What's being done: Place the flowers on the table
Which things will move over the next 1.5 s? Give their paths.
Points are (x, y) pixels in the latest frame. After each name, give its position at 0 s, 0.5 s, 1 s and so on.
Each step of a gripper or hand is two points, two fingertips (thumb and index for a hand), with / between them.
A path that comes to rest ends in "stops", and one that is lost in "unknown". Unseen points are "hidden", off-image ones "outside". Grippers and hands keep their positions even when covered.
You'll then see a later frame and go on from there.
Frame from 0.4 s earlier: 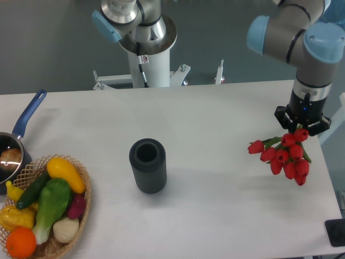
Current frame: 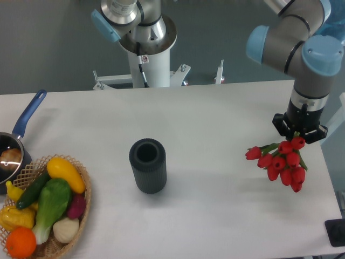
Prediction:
red tulip bouquet: (281, 161) (261, 174) (244, 183) (244, 183)
human hand: outside outside (132, 247)/(151, 241) (132, 202)/(159, 189)
gripper: (294, 145)/(294, 145) (275, 157)/(275, 157) (273, 170)/(248, 159) (287, 165)/(256, 154)

